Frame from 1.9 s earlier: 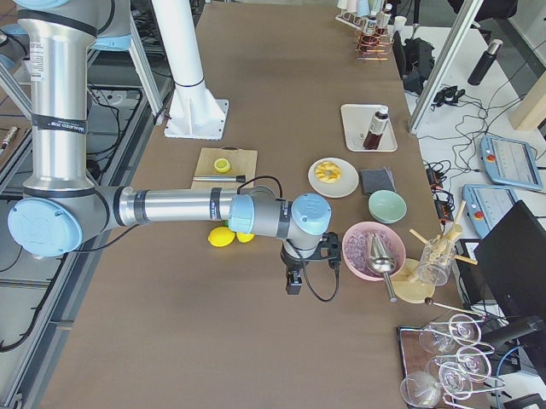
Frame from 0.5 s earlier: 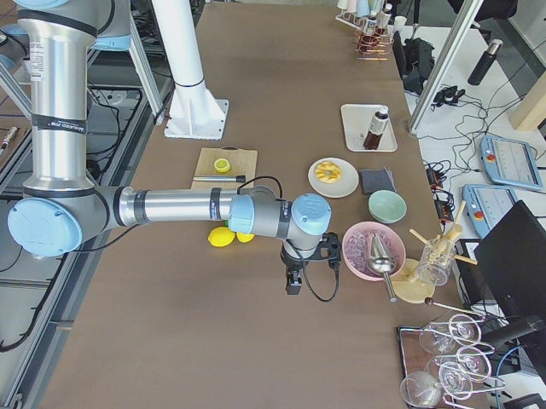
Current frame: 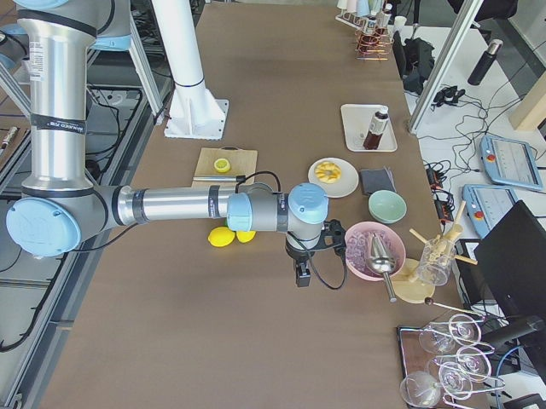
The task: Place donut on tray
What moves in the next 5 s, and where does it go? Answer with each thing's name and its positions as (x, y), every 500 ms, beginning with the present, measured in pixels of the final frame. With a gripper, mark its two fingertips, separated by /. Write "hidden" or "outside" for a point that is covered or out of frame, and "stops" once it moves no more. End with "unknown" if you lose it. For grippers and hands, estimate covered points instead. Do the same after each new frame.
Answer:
white round plate: (334, 177) (334, 177) (334, 177) (334, 177) (334, 177) (334, 177) (334, 177) (333, 172) (333, 167) (333, 164) hidden
robot's left gripper: outside outside outside outside/(319, 6) (329, 7)/(326, 12) (328, 12)/(326, 14) (327, 15)/(325, 17) (327, 15)/(325, 17) (326, 15)/(324, 18) (326, 15)/(324, 17) (329, 14)/(329, 14)
robot's right gripper: (294, 252)/(299, 281) (302, 248)/(311, 276) (305, 236)/(316, 262) (311, 205)/(318, 227) (316, 181)/(320, 200) (329, 177)/(331, 196) (329, 187)/(330, 205) (331, 189)/(330, 199) (332, 191)/(332, 191) (332, 165)/(332, 166) (328, 116)/(328, 116)

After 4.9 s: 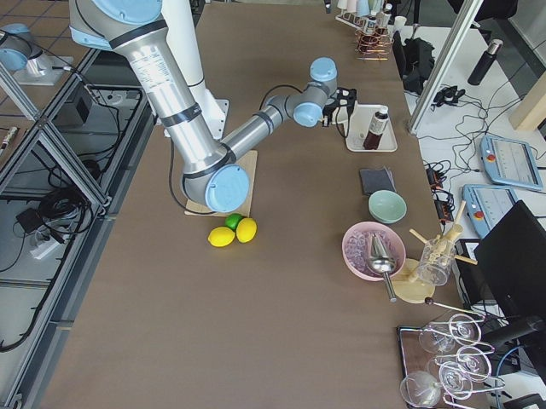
white round plate: hidden hidden hidden (311, 55) (315, 53) (317, 52) (317, 51) (317, 51) (322, 53) (331, 59) (340, 65)
yellow glazed donut: hidden hidden hidden (309, 54) (312, 51) (314, 50) (314, 50) (315, 50) (319, 52) (326, 58) (333, 63)
robot's left gripper: (329, 14)/(328, 15) (326, 18)/(326, 18) (324, 27)/(325, 27) (322, 34)/(323, 35) (319, 39)/(319, 40) (314, 44)/(314, 44) (312, 43)/(312, 43) (312, 44)/(312, 44) (312, 44)/(312, 44) (315, 45)/(315, 45) (330, 55)/(331, 55)
robot's right gripper: (329, 123)/(329, 123) (313, 81)/(313, 81) (303, 68)/(302, 69) (303, 65)/(303, 65) (308, 61)/(308, 62) (309, 61)/(308, 62) (309, 61)/(308, 62) (309, 60)/(308, 61) (310, 60)/(309, 60) (311, 50)/(306, 60) (305, 52)/(300, 68)

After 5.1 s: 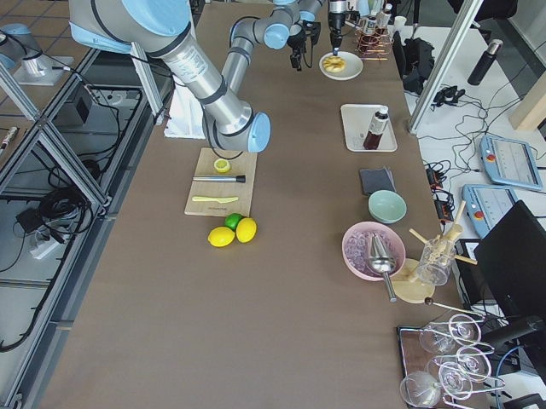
white round plate: (341, 66) (363, 80) (370, 93) (370, 106) (369, 119) stops
yellow glazed donut: (334, 64) (355, 79) (362, 92) (362, 106) (362, 119) stops
robot's left gripper: (334, 56)/(334, 56) (357, 67)/(357, 67) (363, 83)/(363, 84) (360, 99)/(361, 99) (360, 102)/(362, 103) (349, 84)/(355, 90) (338, 50)/(342, 55) (330, 15)/(331, 21) outside/(319, 4) outside outside
robot's right gripper: (304, 54)/(300, 70) (318, 87)/(318, 103) (332, 136)/(337, 153) (332, 184)/(343, 205) (324, 223)/(337, 248) (312, 244)/(324, 271) (295, 270)/(303, 299) (292, 279)/(299, 309) (292, 282)/(299, 312) stops

